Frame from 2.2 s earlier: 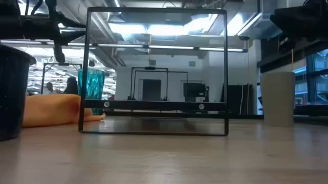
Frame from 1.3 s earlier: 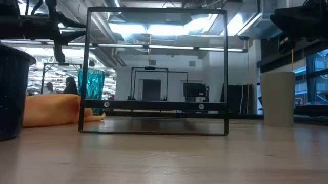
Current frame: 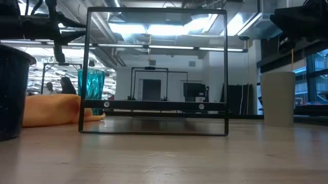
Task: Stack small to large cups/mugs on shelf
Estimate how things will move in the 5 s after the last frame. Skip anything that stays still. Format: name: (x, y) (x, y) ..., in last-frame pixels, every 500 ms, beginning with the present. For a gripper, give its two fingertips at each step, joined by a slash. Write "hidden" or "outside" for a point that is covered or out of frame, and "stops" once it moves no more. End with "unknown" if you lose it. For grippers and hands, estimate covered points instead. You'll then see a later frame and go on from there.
robot's left gripper: (88, 31)/(88, 27) (88, 31)/(88, 27) (88, 31)/(88, 27) (88, 31)/(88, 27) (84, 13)/(82, 9) outside (89, 17)/(89, 15) (95, 15)/(96, 13) (98, 23)/(98, 21) (90, 52)/(90, 52) (86, 59)/(84, 59)
robot's right gripper: (278, 6)/(274, 11) (278, 5)/(274, 10) outside outside outside outside outside outside stops

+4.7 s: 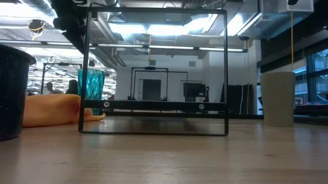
teal textured tumbler: (92, 91) (92, 91) (92, 91) (93, 92) (95, 88) (109, 69) (134, 64) (154, 69) (156, 78) (156, 80) (158, 81)
robot's left gripper: (86, 55)/(85, 55) (90, 62)/(87, 62) (91, 70)/(88, 71) (91, 75)/(89, 76) (91, 75)/(91, 75) (109, 42)/(109, 42) (135, 37)/(135, 37) (155, 50)/(155, 50) (156, 60)/(156, 60) (157, 62)/(157, 62) (159, 64)/(158, 64)

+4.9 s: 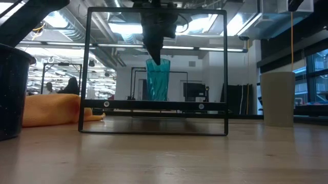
beige cup: (278, 99) (278, 99) (278, 99) (278, 99) (278, 99) (278, 99) (278, 99) (278, 99) (278, 99) (277, 99) (269, 85)
robot's left gripper: (159, 64)/(159, 64) (159, 57)/(159, 57) outside outside outside outside outside (112, 8)/(112, 7) (117, 11)/(117, 10) (119, 11)/(119, 9) (120, 10)/(120, 9)
robot's right gripper: outside outside outside outside outside outside (283, 36)/(289, 37) (283, 57)/(291, 59) (289, 76)/(298, 76) (285, 82)/(292, 82) (283, 75)/(283, 75)

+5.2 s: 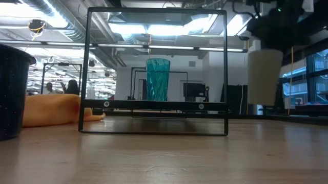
beige cup: (264, 77) (218, 67) (179, 60) (168, 66) (158, 72) (159, 78) stops
robot's left gripper: (120, 10)/(120, 9) (117, 10)/(117, 9) (113, 8)/(113, 7) (110, 2)/(110, 1) outside outside (106, 4)/(105, 3) (68, 38)/(66, 36) (17, 45)/(10, 34) outside outside
robot's right gripper: (272, 63)/(272, 63) (222, 45)/(222, 45) (182, 50)/(182, 50) (169, 58)/(169, 58) (165, 60)/(165, 61) (167, 63)/(170, 64) (157, 44)/(161, 47) (162, 15)/(165, 19) (166, 12)/(170, 16) stops

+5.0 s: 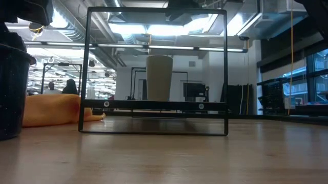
large black enamel mug: (8, 92) (7, 93) (19, 78) (51, 50) (83, 42) (98, 44) (123, 42) (142, 46) (148, 57) (151, 59) (152, 62)
robot's left gripper: outside (1, 84)/outside (30, 72)/(30, 71) (67, 46)/(67, 46) (82, 43)/(82, 43) (97, 48)/(97, 48) (129, 36)/(129, 35) (140, 44)/(140, 44) (145, 56)/(146, 55) (148, 56)/(148, 55) (149, 59)/(150, 58)
robot's right gripper: (168, 13)/(171, 17) (168, 13)/(171, 17) (175, 17)/(178, 21) (190, 26)/(194, 28) outside outside (240, 18)/(244, 21) (248, 33)/(253, 36) (246, 36)/(251, 40) stops

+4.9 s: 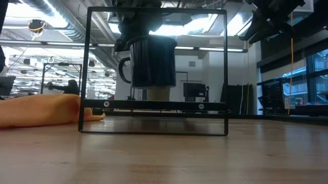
large black enamel mug: (151, 62) (154, 63) (152, 77) stops
robot's left gripper: (147, 60)/(148, 59) (149, 61)/(150, 60) (152, 64)/(154, 62) (150, 65)/(152, 63) (141, 29)/(142, 26) (112, 39)/(113, 38) (96, 63)/(97, 61) (107, 21)/(107, 18) outside outside outside
robot's right gripper: (246, 37)/(251, 40) (246, 37)/(251, 40) (247, 37)/(251, 40) (247, 37)/(251, 40) (247, 37)/(251, 40) (244, 34)/(249, 38) (238, 33)/(242, 37) (220, 1)/(222, 8) outside outside outside

